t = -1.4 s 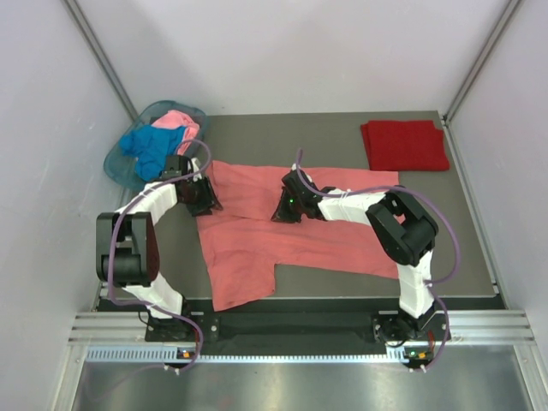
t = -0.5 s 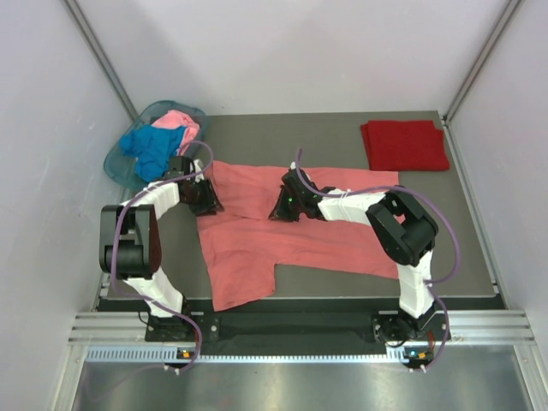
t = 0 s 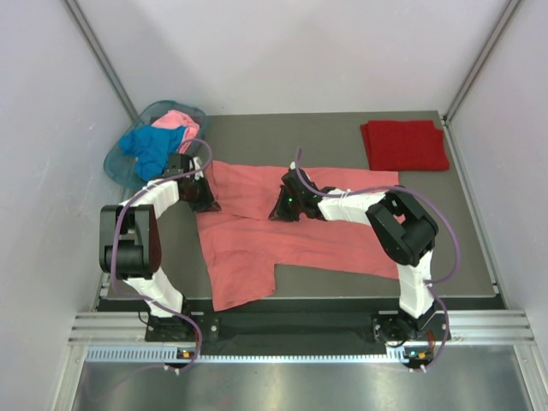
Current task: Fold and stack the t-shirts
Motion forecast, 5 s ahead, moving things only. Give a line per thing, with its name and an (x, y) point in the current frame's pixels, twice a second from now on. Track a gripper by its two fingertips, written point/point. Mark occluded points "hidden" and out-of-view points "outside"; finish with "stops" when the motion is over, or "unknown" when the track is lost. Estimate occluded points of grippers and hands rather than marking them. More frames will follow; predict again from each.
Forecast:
robot's left gripper: (220, 209)/(220, 209) (219, 212)/(219, 212) (219, 219)/(219, 219) (213, 222)/(217, 219) (221, 171)/(225, 168) (220, 173)/(223, 171) (218, 173)/(221, 171) (212, 183)/(219, 180) (198, 212)/(203, 205) (180, 182)/(184, 174) (184, 182)/(187, 174)
robot's right gripper: (270, 217)/(270, 217) (271, 212)/(271, 212) (274, 219)/(274, 219) (275, 222)/(278, 223) (301, 196)/(306, 197) (341, 186)/(345, 188) (354, 182)/(358, 184) (351, 178)/(359, 182) (268, 282)/(274, 275) (231, 314)/(231, 301) (229, 309)/(228, 297)

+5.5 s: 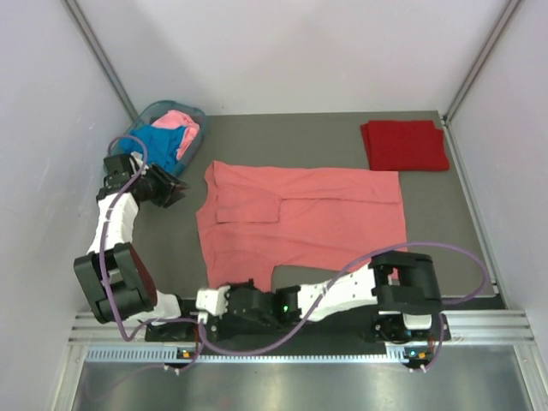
salmon pink t-shirt: (294, 224) (298, 220) (299, 219) (299, 219) (299, 219) (299, 219) (299, 219) (299, 219) (299, 218) (301, 217) (303, 216)
robot's left gripper: (185, 194)/(190, 186) (202, 213)/(208, 206) (228, 219)/(235, 215) (233, 221)/(241, 220) (237, 213)/(243, 216) (240, 221)/(244, 226) (242, 224)/(245, 231) (247, 226)/(249, 233) (252, 226)/(252, 226) (259, 215)/(259, 215) (246, 195)/(246, 195)
robot's right gripper: (226, 283)/(226, 283) (251, 232)/(251, 232) (255, 234)/(255, 234) (253, 230)/(253, 230) (254, 231)/(254, 231) (253, 229)/(253, 229) (254, 229)/(254, 229) (254, 229)/(254, 229) (257, 228)/(262, 225) (310, 193)/(325, 195) (399, 237)/(409, 247)

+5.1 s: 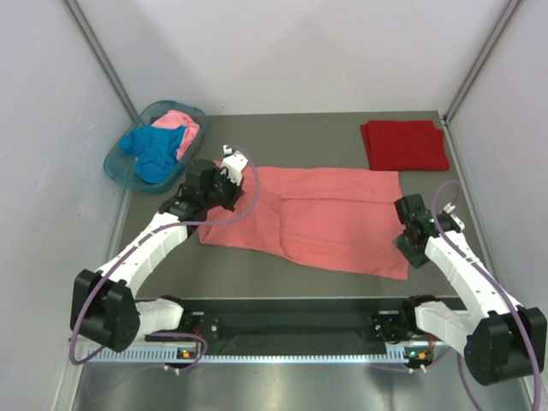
salmon pink t-shirt: (303, 216) (303, 214) (303, 213) (303, 211) (301, 206) (299, 201) stops
robot's left gripper: (243, 192)/(243, 192) (241, 186)/(241, 186) (240, 182)/(240, 182) (240, 178)/(240, 178) (231, 172)/(231, 172) (223, 160)/(223, 160) (220, 167)/(220, 167) stops
robot's right gripper: (405, 250)/(414, 261) (404, 270)/(408, 277) (402, 272)/(406, 279) (402, 274)/(402, 274) (407, 251)/(407, 251) (398, 212)/(398, 212) (392, 208)/(392, 208) (396, 208)/(396, 208) (394, 204)/(399, 207) (395, 203)/(402, 207) (409, 229)/(411, 230)

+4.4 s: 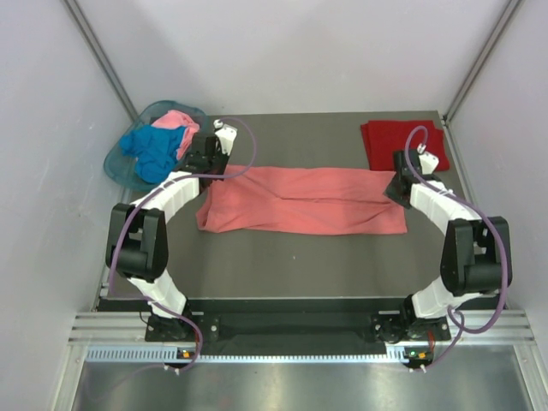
robot's left gripper: (219, 168)/(219, 168) (219, 166)/(219, 166) (219, 166)/(219, 166) (219, 166)/(219, 166) (219, 166)/(219, 166) (219, 165)/(219, 165) (219, 165)/(219, 165) (219, 165)/(219, 165) (220, 169)/(220, 169) (219, 161)/(225, 164) (224, 158)/(234, 161)
robot's right gripper: (395, 196)/(403, 201) (407, 226)/(409, 228) (408, 233)/(410, 235) (394, 219)/(401, 222) (394, 223)/(400, 226) (402, 229)/(402, 229) (402, 219)/(407, 222) (402, 226)/(403, 226) (407, 232)/(407, 232) (403, 225)/(411, 231) (395, 216)/(401, 219)

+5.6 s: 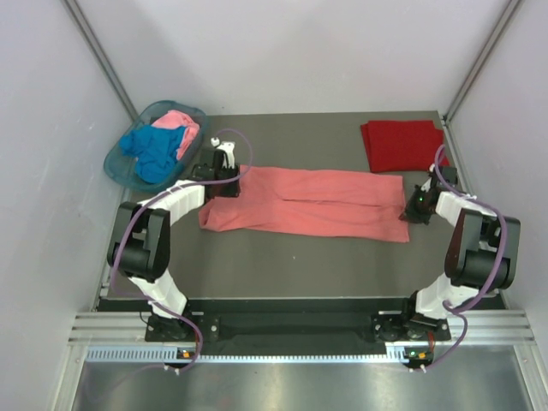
robot's left gripper: (230, 190)/(240, 191) (222, 195)/(232, 195) (228, 186)/(238, 186) (221, 193)/(231, 193) (209, 167)/(218, 165) (226, 180)/(233, 178) (230, 182)/(231, 181) (233, 175)/(233, 175) (234, 160)/(235, 160) (236, 175)/(240, 174) (236, 182)/(242, 181)
robot's right gripper: (403, 219)/(403, 219) (409, 221)/(410, 222) (409, 211)/(411, 212) (413, 214)/(415, 216) (356, 162)/(365, 165) (280, 167)/(287, 167) (258, 183)/(265, 183) (264, 184)/(264, 184) (268, 175)/(268, 175) (272, 180)/(272, 180) (272, 180)/(272, 180)

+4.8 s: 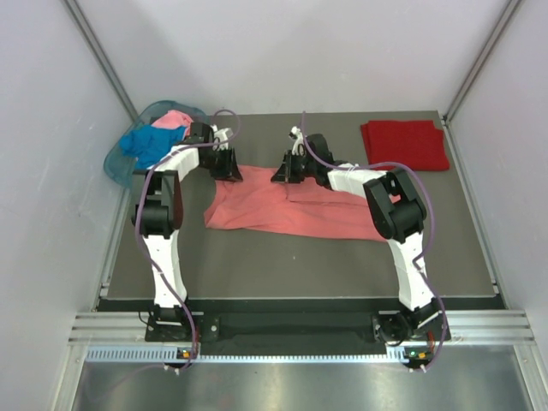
robot's left gripper: (237, 180)/(242, 180) (236, 182)/(242, 181) (240, 182)/(240, 182) (243, 175)/(243, 175) (247, 163)/(247, 163) (250, 166)/(250, 166) (245, 165)/(247, 165) (244, 173)/(247, 173) (237, 205)/(240, 205) (235, 206)/(239, 205) (227, 198)/(232, 197)
robot's right gripper: (272, 180)/(272, 180) (272, 180)/(272, 180) (266, 179)/(269, 180) (269, 178)/(269, 178) (280, 169)/(280, 169) (284, 169)/(284, 169) (290, 173)/(296, 174) (289, 179)/(296, 182) (287, 177)/(290, 178) (295, 176)/(295, 176) (303, 186)/(308, 188)

